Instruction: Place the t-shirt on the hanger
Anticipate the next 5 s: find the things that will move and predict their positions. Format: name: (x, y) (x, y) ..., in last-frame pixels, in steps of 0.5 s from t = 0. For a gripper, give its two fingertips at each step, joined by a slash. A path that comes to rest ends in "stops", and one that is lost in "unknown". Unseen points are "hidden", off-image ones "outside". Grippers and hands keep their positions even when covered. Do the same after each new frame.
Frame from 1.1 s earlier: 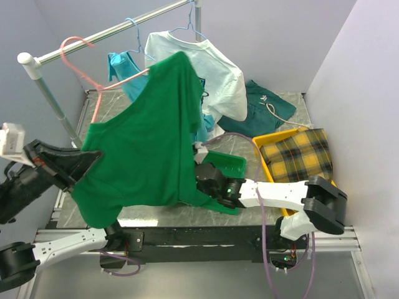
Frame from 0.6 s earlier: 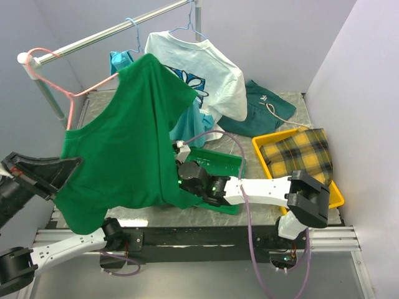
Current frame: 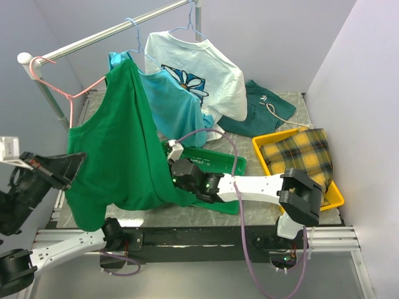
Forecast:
green t-shirt: (120, 151) (131, 156) (127, 149) (122, 147) (122, 148) (117, 140) (115, 131) (114, 131) (116, 129) (113, 126) (113, 125)
pink hanger: (79, 101) (100, 95) (100, 77) (92, 69) (99, 75) (96, 75) (94, 74) (94, 76) stops
robot's left gripper: (84, 151)/(84, 151) (106, 135)/(106, 135) (108, 118)/(108, 118) (105, 107)/(105, 107) (110, 114)/(110, 114) (104, 112)/(115, 108) (106, 110)/(129, 106) (110, 110)/(135, 108) (123, 113)/(145, 117) (168, 152)/(186, 157) (167, 168)/(186, 170)
robot's right gripper: (138, 179)/(154, 175) (125, 177)/(140, 173) (120, 179)/(135, 174) (117, 180)/(131, 175) (118, 184)/(133, 180) (105, 167)/(121, 164) (110, 137)/(126, 137) (123, 155)/(140, 153) (149, 171)/(166, 165) (210, 157)/(228, 156) (221, 164)/(238, 165)

